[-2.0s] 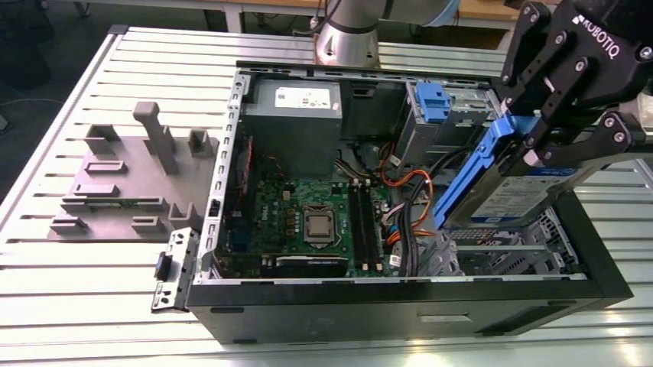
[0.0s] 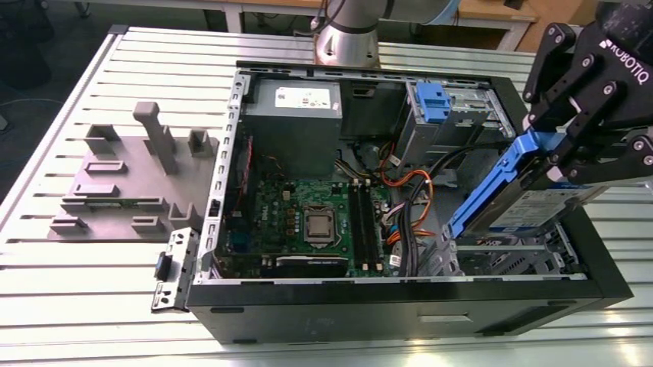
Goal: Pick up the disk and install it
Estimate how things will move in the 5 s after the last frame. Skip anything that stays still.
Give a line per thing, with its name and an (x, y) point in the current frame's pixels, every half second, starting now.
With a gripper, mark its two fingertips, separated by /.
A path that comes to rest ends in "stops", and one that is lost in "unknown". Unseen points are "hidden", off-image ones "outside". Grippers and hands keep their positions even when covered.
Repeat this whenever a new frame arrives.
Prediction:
hard disk in blue caddy: (529, 192) (528, 193) (528, 194) (527, 195) (527, 197) (526, 198) (525, 199) (525, 199) (497, 231) (480, 251) (480, 251)
gripper: (520, 155)/(532, 180) (520, 157)/(532, 182) (518, 159)/(530, 184) (517, 161)/(529, 186) (515, 163)/(527, 188) (513, 166)/(525, 191) (512, 168)/(523, 193) (511, 168)/(523, 193) (511, 168)/(523, 194) (508, 165)/(524, 202) (503, 172)/(519, 208)

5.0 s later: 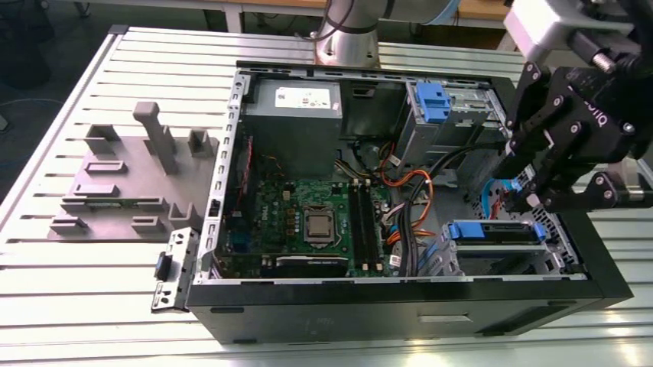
gripper: (503, 172)/(519, 208) (501, 187)/(509, 206) (500, 200)/(501, 202) (496, 206)/(496, 207) (492, 211)/(492, 211) (488, 215)/(489, 216) (488, 216)/(489, 216) (488, 216)/(489, 216) (489, 216)/(489, 216) (499, 215)/(499, 216) (511, 213)/(512, 213)

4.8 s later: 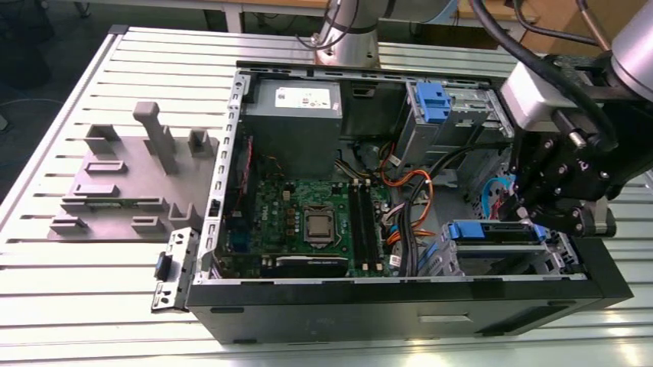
gripper: (508, 215)/(508, 215) (514, 209)/(514, 210) (519, 205)/(519, 205) (527, 202)/(527, 203) (533, 199)/(533, 200) (536, 195)/(537, 195) (539, 193)/(540, 193) stops

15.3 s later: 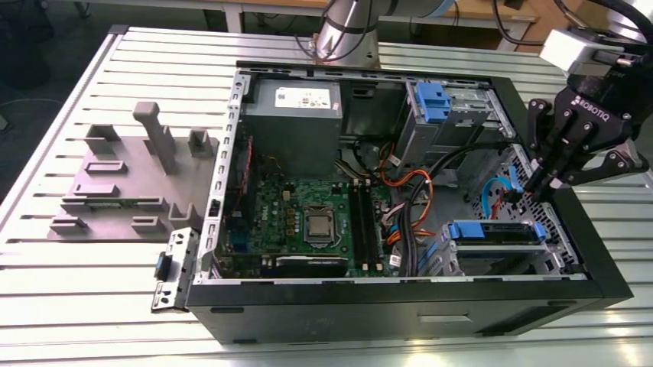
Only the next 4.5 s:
gripper: (532, 188)/(544, 200) (535, 192)/(539, 196) (537, 191)/(541, 194) (533, 191)/(537, 195) (531, 196)/(535, 200) (533, 202)/(537, 206) stops

